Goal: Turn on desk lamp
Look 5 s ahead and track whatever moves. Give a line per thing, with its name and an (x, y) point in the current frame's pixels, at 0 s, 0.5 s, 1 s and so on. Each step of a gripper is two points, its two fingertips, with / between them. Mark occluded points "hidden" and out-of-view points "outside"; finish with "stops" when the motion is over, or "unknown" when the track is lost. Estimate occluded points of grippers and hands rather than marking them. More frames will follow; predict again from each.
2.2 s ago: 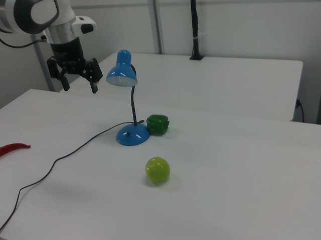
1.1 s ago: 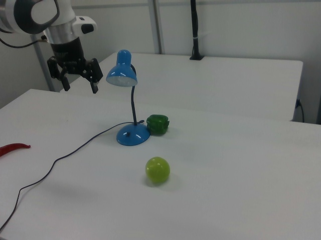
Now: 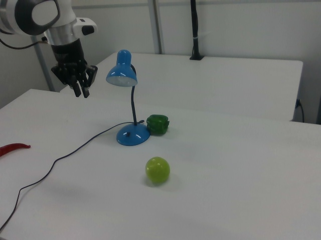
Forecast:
gripper: (94, 96)/(86, 95) (90, 100)/(89, 100) (88, 105)/(88, 105) (93, 116)/(93, 116) (104, 124)/(104, 124) (115, 132)/(115, 132) (124, 135)/(124, 135) (128, 133)/(128, 133) (132, 131)/(132, 131) (135, 130)/(135, 130) (136, 132)/(136, 132)

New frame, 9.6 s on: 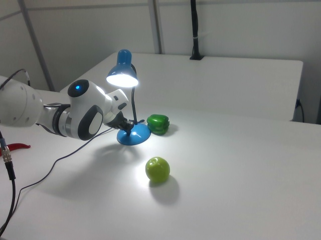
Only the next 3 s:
gripper: (136, 132)/(135, 132) (136, 131)/(136, 131) (132, 134)/(132, 134) (116, 136)/(114, 135) (98, 123)/(78, 120) (87, 102)/(65, 96) (94, 97)/(71, 93)

